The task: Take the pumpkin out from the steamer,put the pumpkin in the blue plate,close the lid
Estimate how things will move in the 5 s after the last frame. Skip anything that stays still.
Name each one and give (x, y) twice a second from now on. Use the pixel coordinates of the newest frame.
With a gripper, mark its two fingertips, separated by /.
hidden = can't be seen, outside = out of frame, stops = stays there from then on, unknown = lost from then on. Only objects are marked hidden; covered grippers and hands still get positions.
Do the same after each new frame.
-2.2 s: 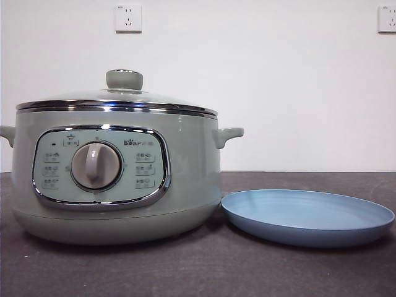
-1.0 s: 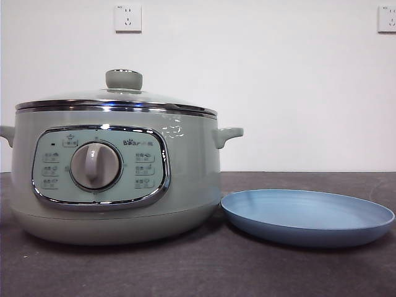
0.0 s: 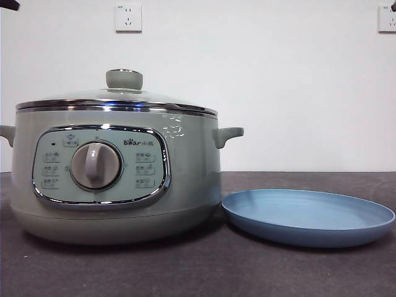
left gripper: (19, 7)/(34, 0) (75, 33)/(106, 10) (100, 70)/(142, 56) (110, 88)/(147, 84) (111, 84)/(141, 83) outside outside outside outside outside outside
right gripper: (392, 9)/(395, 40) (392, 20)/(395, 52) (392, 24)/(395, 56) (393, 25)/(395, 57) (394, 25)/(395, 57) (346, 16)/(363, 52) (262, 6)/(301, 47) (172, 32)/(220, 66) (97, 121)/(147, 124) (109, 143)/(149, 144) (190, 100)/(242, 94)

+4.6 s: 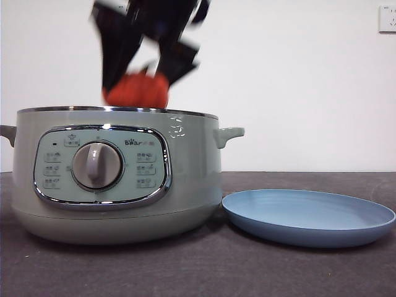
glass steamer lid with knob: hidden hidden hidden hidden (62, 2) (105, 50) (116, 93) stops
orange toy pumpkin: (136, 93) (244, 97) (305, 159) (323, 199) (327, 202) stops
left gripper: outside outside outside outside outside (104, 27)/(134, 27) (111, 84)/(142, 83) (112, 85)/(143, 84) (108, 85)/(150, 79) outside outside
right gripper: (107, 92)/(157, 92) (214, 102)/(266, 94) (273, 163)/(327, 152) (283, 201)/(342, 192) (278, 150)/(338, 152) (309, 20)/(369, 38) (322, 16)/(383, 30) (322, 16)/(383, 30) (322, 16)/(383, 30) (339, 8)/(371, 16) (362, 12)/(363, 16)

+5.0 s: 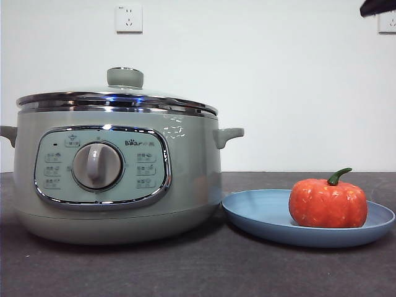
right gripper: (361, 11)/(363, 15) (366, 24)/(368, 29) (368, 32)/(371, 38) (369, 32)/(372, 38) (368, 32)/(372, 38) (370, 37)/(374, 43) (372, 40)/(376, 47) (373, 41)/(377, 47) outside outside outside

